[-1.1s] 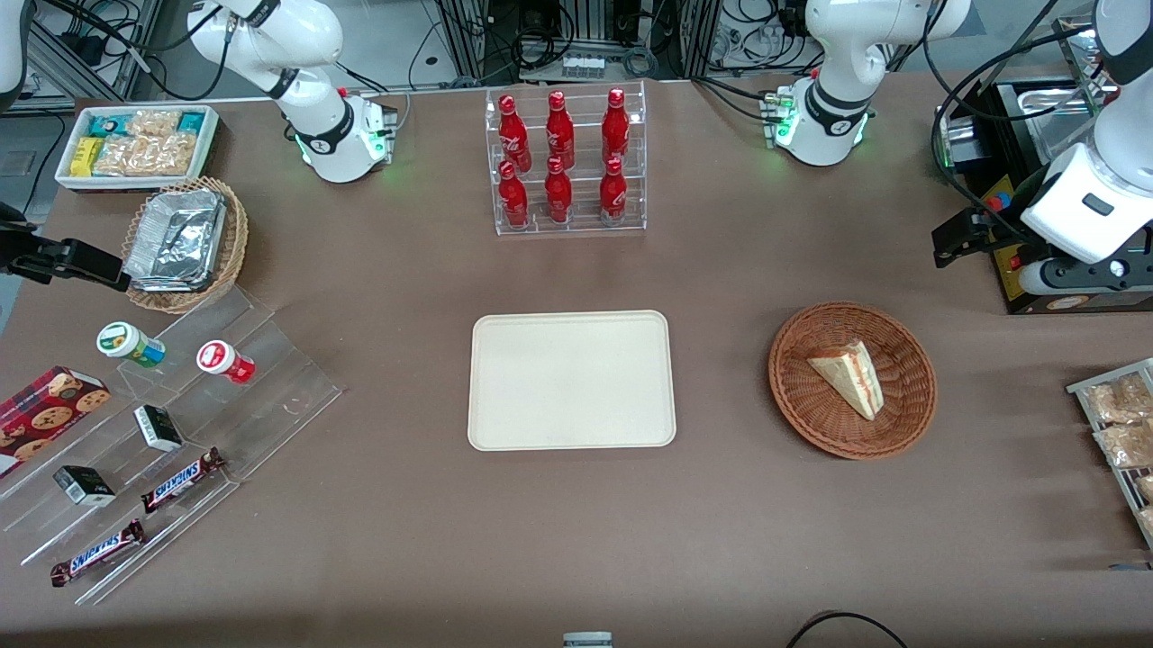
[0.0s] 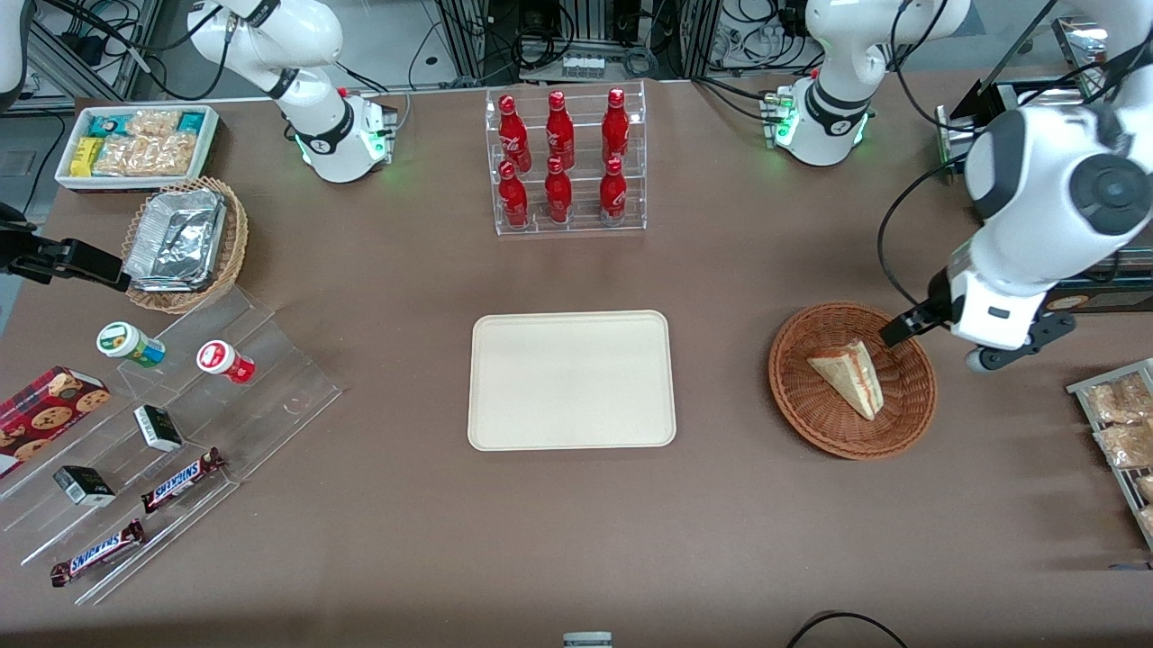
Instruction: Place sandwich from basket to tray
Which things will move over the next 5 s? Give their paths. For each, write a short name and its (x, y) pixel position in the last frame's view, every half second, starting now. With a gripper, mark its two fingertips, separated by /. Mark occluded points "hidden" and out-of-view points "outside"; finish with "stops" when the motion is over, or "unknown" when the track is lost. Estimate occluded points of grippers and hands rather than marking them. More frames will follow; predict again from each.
triangular sandwich: (852, 378) (852, 378) (852, 378) (853, 378) (845, 378) (784, 376) (681, 377) (622, 381) (611, 380) stops
gripper: (889, 341)/(939, 315) (860, 352)/(900, 324) (841, 370)/(878, 342) (837, 369)/(859, 352) (851, 360)/(861, 353) (783, 347)/(791, 344) (674, 348)/(683, 348) (620, 360)/(628, 360) (612, 358)/(620, 359) (596, 359)/(634, 360) (634, 380)/(687, 377)

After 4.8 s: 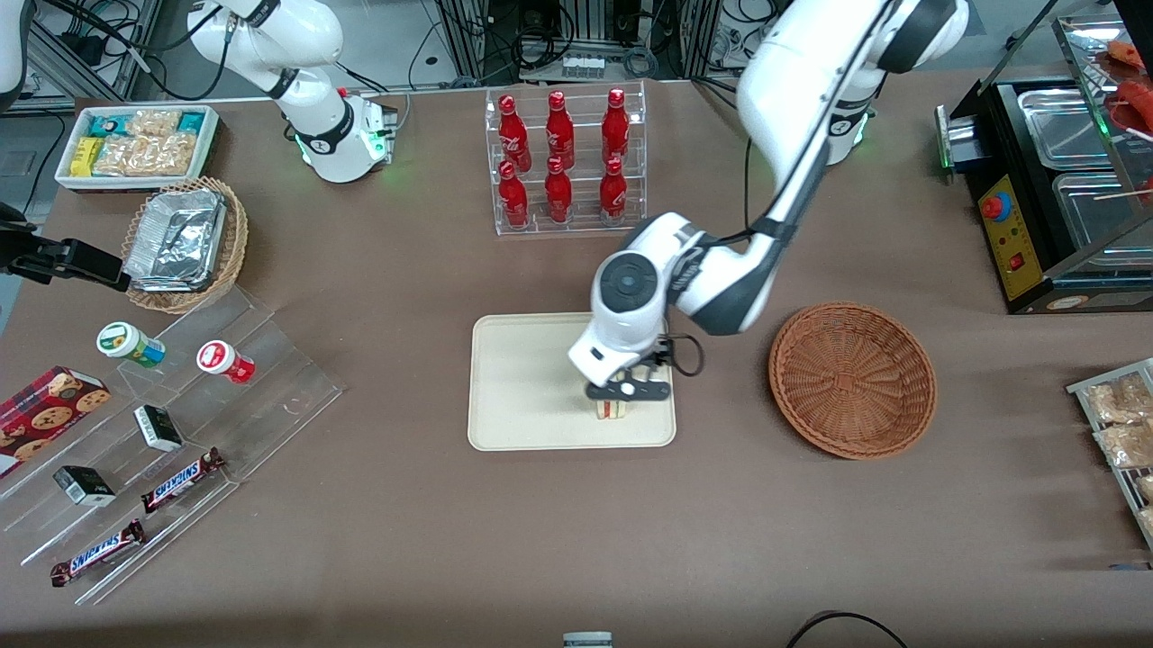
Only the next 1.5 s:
gripper: (603, 367)/(654, 366) (702, 392)/(757, 390) (803, 386)/(862, 378) (891, 315)/(959, 303)

